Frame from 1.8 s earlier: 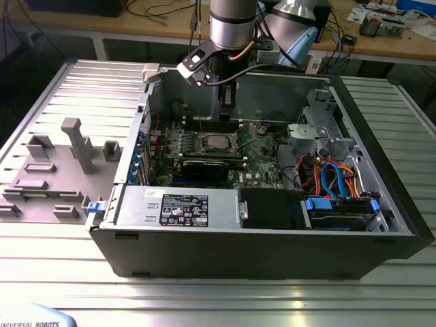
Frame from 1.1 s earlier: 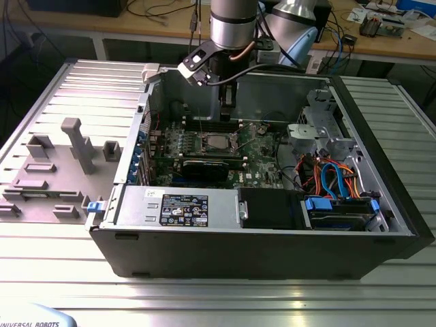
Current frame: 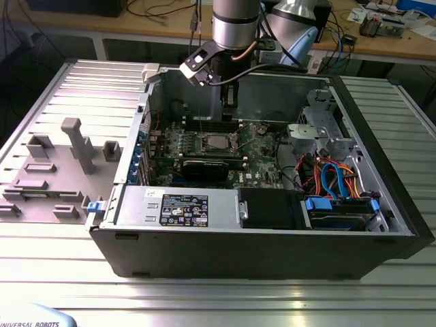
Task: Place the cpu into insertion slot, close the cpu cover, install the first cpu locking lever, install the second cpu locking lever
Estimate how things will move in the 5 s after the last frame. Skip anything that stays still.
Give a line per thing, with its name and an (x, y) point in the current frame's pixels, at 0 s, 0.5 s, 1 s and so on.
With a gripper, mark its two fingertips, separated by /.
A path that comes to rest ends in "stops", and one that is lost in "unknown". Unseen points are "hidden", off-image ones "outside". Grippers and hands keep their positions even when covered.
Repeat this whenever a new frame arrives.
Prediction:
gripper: (227, 120)/(227, 120) (227, 120)/(227, 120) (228, 120)/(228, 120) (229, 120)/(229, 120) (230, 120)/(230, 120) (231, 120)/(231, 120) (232, 120)/(232, 120) (232, 120)/(232, 120) stops

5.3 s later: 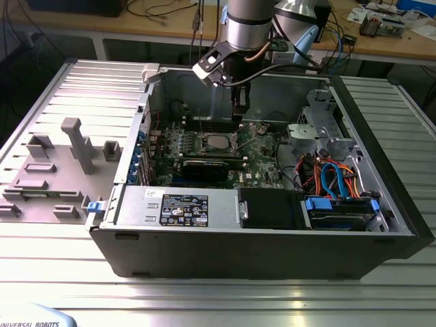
gripper: (237, 121)/(237, 120) (238, 121)/(237, 120) (238, 121)/(238, 120) (239, 121)/(239, 120) (244, 121)/(244, 121) (251, 122)/(251, 122) (260, 124)/(260, 124) (265, 128)/(265, 128) (264, 132)/(264, 131) stops

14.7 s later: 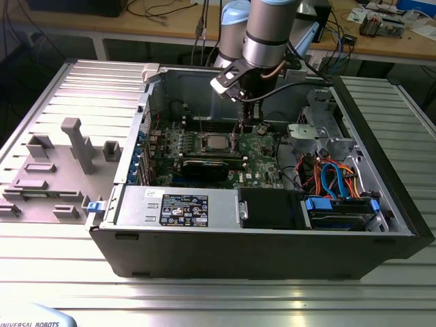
metal cpu cover: (236, 131) (235, 131) (235, 131) (235, 131) (234, 131) (229, 135) (223, 138) (218, 142) stops
gripper: (247, 131)/(247, 131) (246, 131)/(246, 131) (246, 131)/(246, 131) (245, 131)/(245, 131) (244, 131)/(244, 131) (244, 131)/(244, 131) (240, 131)/(240, 131) stops

